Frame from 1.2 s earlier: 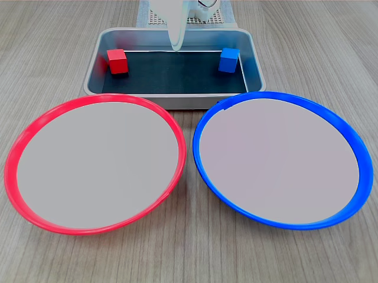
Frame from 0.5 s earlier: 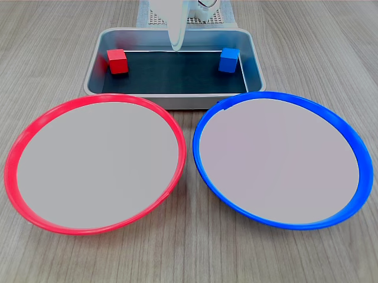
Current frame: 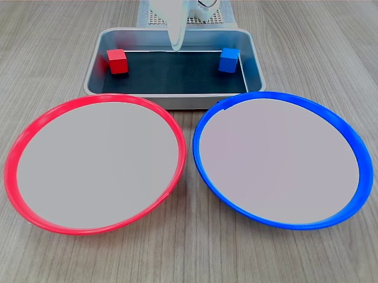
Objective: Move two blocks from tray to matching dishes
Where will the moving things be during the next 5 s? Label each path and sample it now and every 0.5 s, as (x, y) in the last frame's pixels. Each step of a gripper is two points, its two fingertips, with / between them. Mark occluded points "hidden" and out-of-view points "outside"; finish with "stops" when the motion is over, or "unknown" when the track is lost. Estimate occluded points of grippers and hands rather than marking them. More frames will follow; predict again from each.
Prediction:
red cube: (118, 61) (118, 61) (118, 61) (118, 55) (113, 64) (112, 125) (125, 170) stops
white robot gripper: (176, 50)/(175, 46) (158, 43)/(156, 38) (127, 47)/(116, 37) (125, 53)/(115, 40) (117, 73)/(111, 57) (137, 84)/(136, 72) (188, 56)/(183, 51) (211, 52)/(203, 41) (221, 61)/(219, 46) (230, 68)/(227, 51) (224, 68)/(222, 52)

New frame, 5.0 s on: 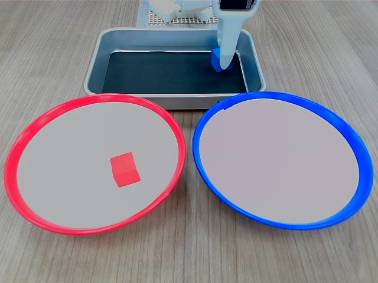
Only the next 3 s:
blue cube: (222, 59) (221, 54) (266, 136) (292, 184) (290, 181) (289, 178) (289, 178)
white robot gripper: (224, 68)/(222, 52) (224, 64)/(221, 49) (266, 131)/(249, 100) (272, 151)/(251, 117) (225, 101)/(215, 82) (179, 51)/(178, 47) (179, 52)/(178, 48)

